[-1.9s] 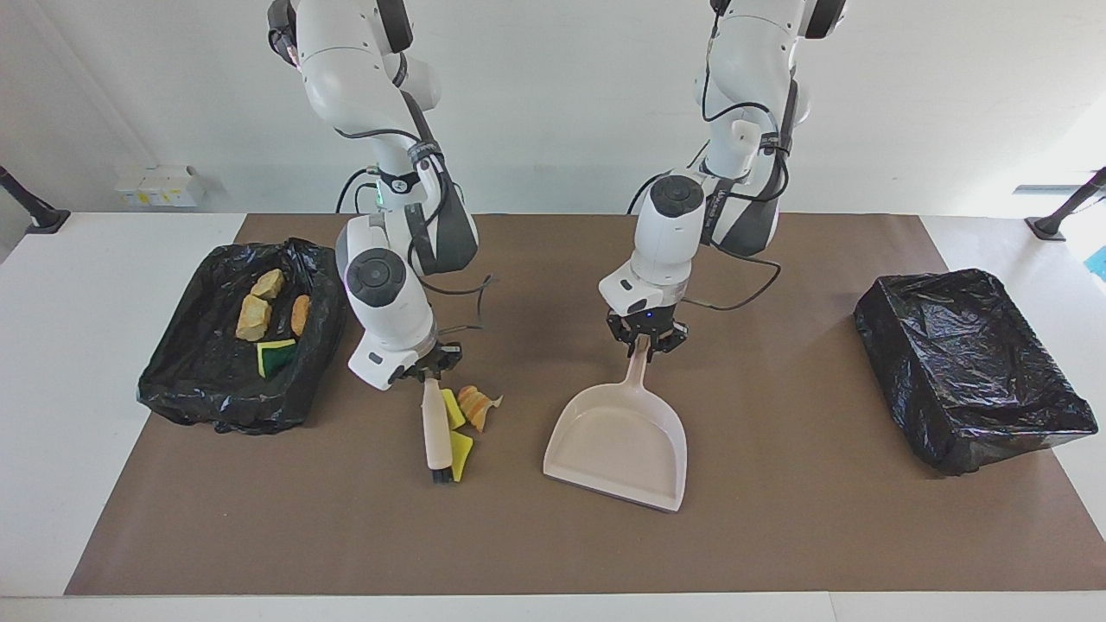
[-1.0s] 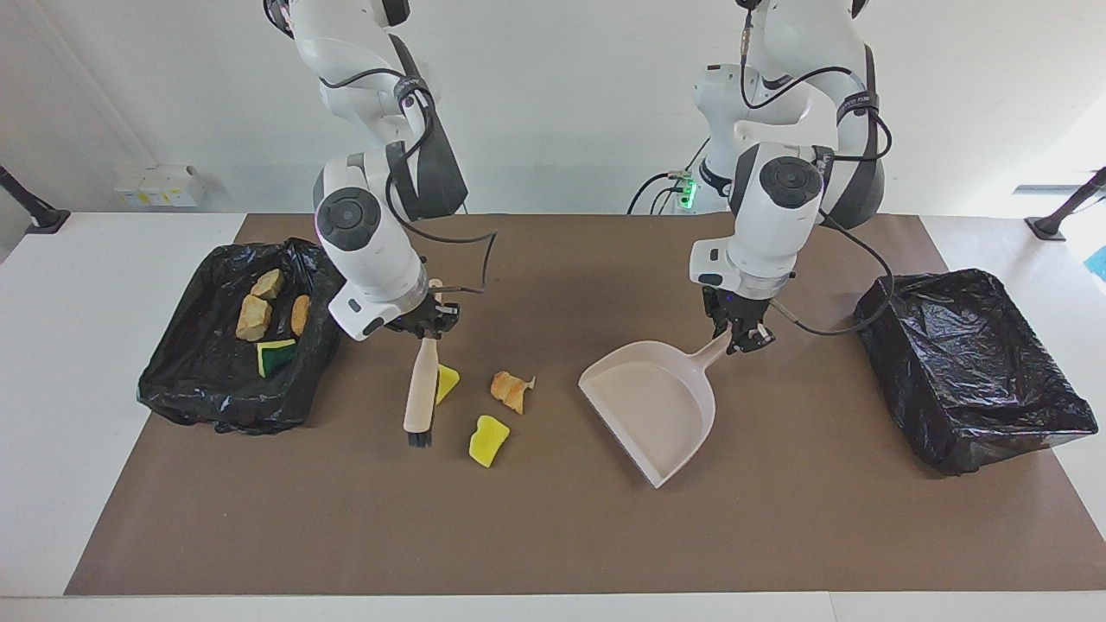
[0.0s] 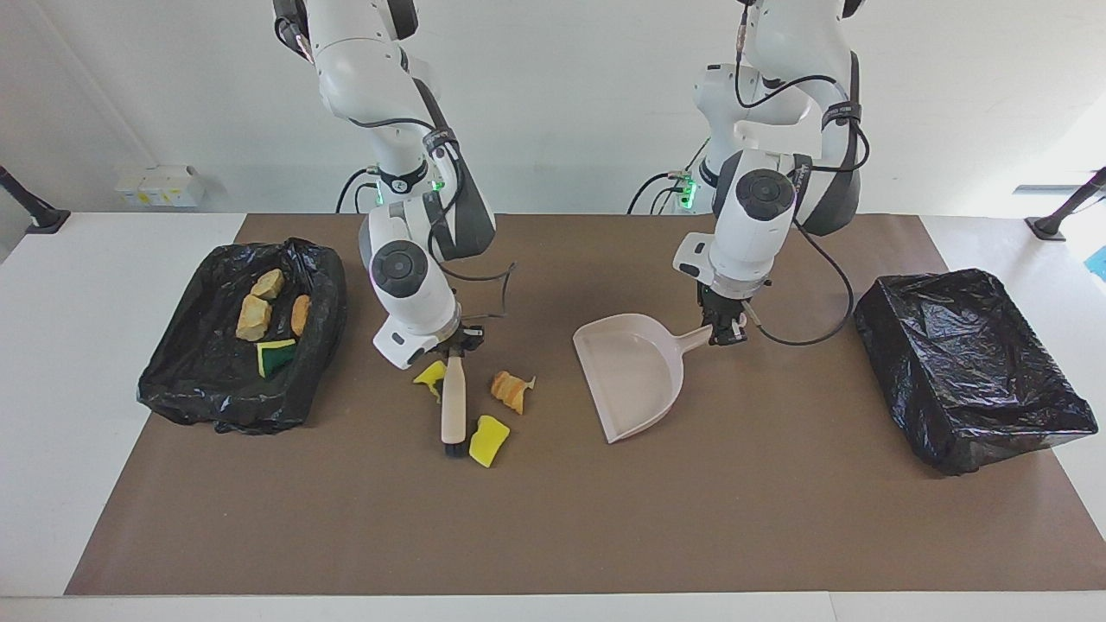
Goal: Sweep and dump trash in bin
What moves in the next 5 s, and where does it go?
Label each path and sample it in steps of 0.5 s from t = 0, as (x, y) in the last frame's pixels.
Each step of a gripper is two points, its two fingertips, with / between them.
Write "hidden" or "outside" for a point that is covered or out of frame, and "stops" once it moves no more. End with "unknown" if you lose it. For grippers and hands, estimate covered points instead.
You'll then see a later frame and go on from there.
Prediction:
beige hand brush: (454, 401) (541, 364) (570, 342) (501, 338) (474, 364) (504, 353) (484, 346) (454, 353) (481, 364) (477, 353) (468, 345)
beige dustpan: (633, 371) (631, 370) (628, 369) (622, 371) (622, 371) (622, 371) (622, 370) (621, 370) (612, 370) (591, 365) (569, 362)
yellow sponge piece: (489, 441) (572, 413) (612, 404) (605, 408) (605, 408) (605, 407) (605, 406) (604, 405) (598, 406) (578, 401) (553, 398)
yellow and green sponge piece: (434, 377) (531, 353) (580, 330) (503, 329) (453, 357) (490, 346) (503, 341) (464, 346) (469, 355) (497, 347) (489, 340)
croissant piece: (510, 390) (568, 373) (608, 369) (600, 368) (600, 368) (599, 368) (598, 366) (597, 367) (590, 366) (571, 361) (546, 358)
robot's left gripper: (707, 330)/(714, 343) (705, 328)/(712, 342) (700, 335)/(707, 348) (697, 339)/(703, 351) (697, 339)/(703, 351) (697, 338)/(703, 351) (696, 338)/(702, 351) (696, 337)/(703, 350) (693, 333)/(700, 347) (673, 329)/(679, 342) (646, 325)/(653, 338)
robot's right gripper: (448, 354)/(461, 353) (536, 325)/(548, 323) (576, 297)/(588, 294) (481, 294)/(495, 292) (452, 331)/(464, 328) (507, 315)/(518, 313) (482, 304)/(493, 303) (446, 317)/(458, 315) (486, 325)/(498, 323) (482, 318)/(493, 316) (470, 311)/(480, 310)

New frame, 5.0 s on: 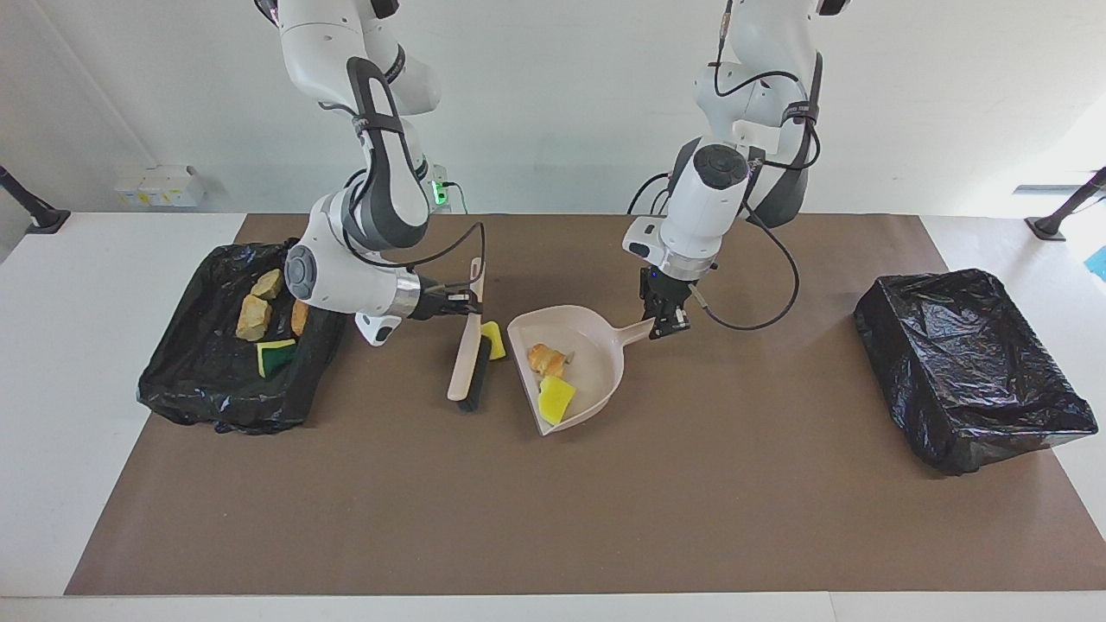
beige hand brush: (468, 346) (467, 344) (467, 344) (460, 343) (437, 339) (438, 331) (484, 324) (521, 315) (523, 312) (486, 297) (432, 286)
beige dustpan: (570, 363) (547, 350) (543, 345) (544, 343) (549, 341) (568, 342) (576, 341) (577, 339) (588, 342) (605, 348) (658, 353)
yellow sponge piece: (555, 399) (530, 383) (526, 379) (528, 376) (533, 374) (551, 375) (557, 372) (557, 370) (569, 373) (587, 379) (652, 387)
yellow and green sponge piece: (489, 340) (484, 340) (483, 340) (485, 337) (490, 330) (517, 327) (525, 322) (547, 327) (553, 335) (570, 339) (622, 344)
croissant piece: (548, 359) (526, 346) (522, 342) (524, 340) (529, 337) (547, 340) (554, 337) (578, 341) (593, 346) (611, 350) (665, 354)
robot's left gripper: (647, 325)/(654, 338) (620, 316)/(626, 329) (613, 312)/(618, 325) (614, 312)/(619, 325) (620, 309)/(625, 321) (637, 311)/(642, 323) (649, 316)/(654, 328) (649, 318)/(654, 329) (660, 322)/(665, 334) (678, 327)/(683, 339) (738, 328)/(746, 341)
robot's right gripper: (471, 311)/(481, 310) (468, 311)/(478, 310) (467, 311)/(478, 309) (468, 311)/(478, 309) (448, 306)/(459, 304) (421, 298)/(433, 295) (472, 293)/(484, 289) (518, 280)/(529, 278) (514, 278)/(526, 275) (468, 258)/(481, 255) (422, 245)/(435, 244)

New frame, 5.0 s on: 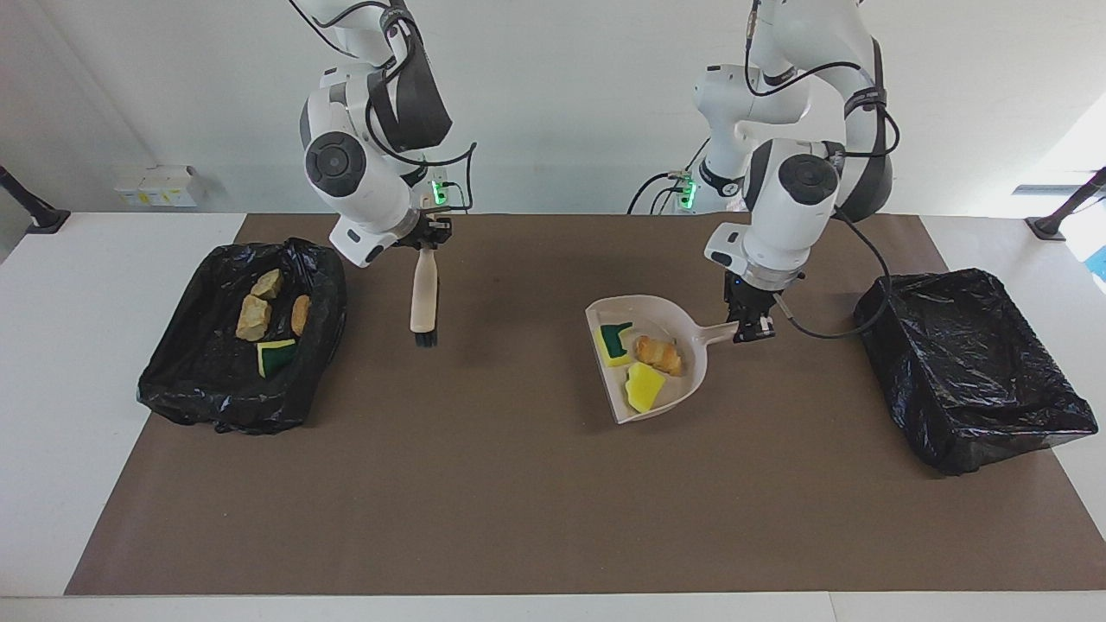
beige hand brush: (425, 287) (510, 272) (555, 273) stops
beige dustpan: (652, 352) (739, 355) (841, 342) (930, 320) (996, 315) (1011, 327) (1040, 325) (1054, 318) (1003, 330) (921, 364) (839, 408)
yellow sponge piece: (645, 387) (741, 391) (849, 375) (945, 351) (1012, 345) (1001, 363) (985, 376) (982, 378) (982, 378) hidden (982, 378)
yellow and green sponge piece: (615, 344) (699, 345) (799, 331) (888, 311) (950, 309) (951, 326) (944, 335) (944, 335) (944, 335) hidden (944, 335)
croissant piece: (658, 354) (746, 357) (846, 342) (936, 320) (1004, 313) (995, 331) (983, 346) (983, 351) (983, 351) hidden (983, 351)
robot's left gripper: (732, 327)/(739, 341) (822, 329)/(831, 343) (924, 317)/(934, 331) (1011, 289)/(1024, 302) (1099, 271)/outside outside outside outside outside (1006, 302)/(1023, 315) (876, 329)/(894, 337)
robot's right gripper: (421, 246)/(435, 245) (502, 231)/(515, 230) (558, 240)/(569, 239) (547, 245)/(559, 245) (551, 248)/(563, 248) (538, 257)/(579, 256) (472, 304)/(518, 308) (364, 324)/(415, 336) (303, 267)/(358, 283) (271, 220)/(323, 238) (244, 220)/(300, 230)

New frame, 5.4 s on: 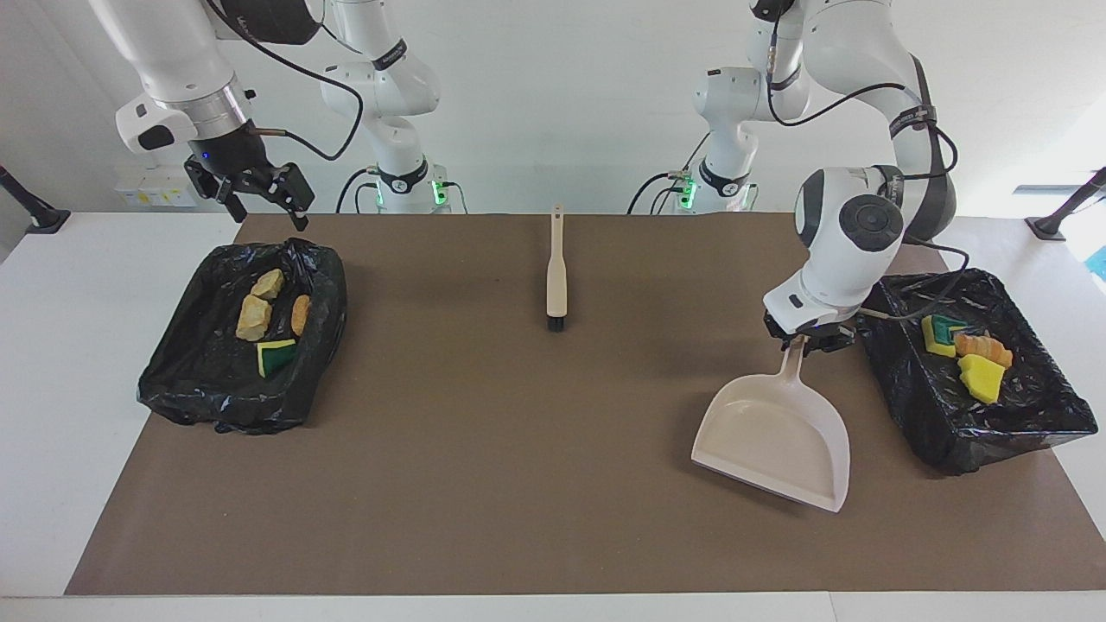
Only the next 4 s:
beige dustpan: (776, 435) (683, 427) (615, 431) (595, 436) stops
robot's left gripper: (785, 348)/(803, 353) (678, 341)/(695, 344) (609, 348)/(626, 349) (585, 357)/(606, 357) (624, 349)/(675, 343) (732, 355)/(785, 349) (823, 323)/(879, 325) (840, 274)/(896, 279) (852, 248)/(912, 253)

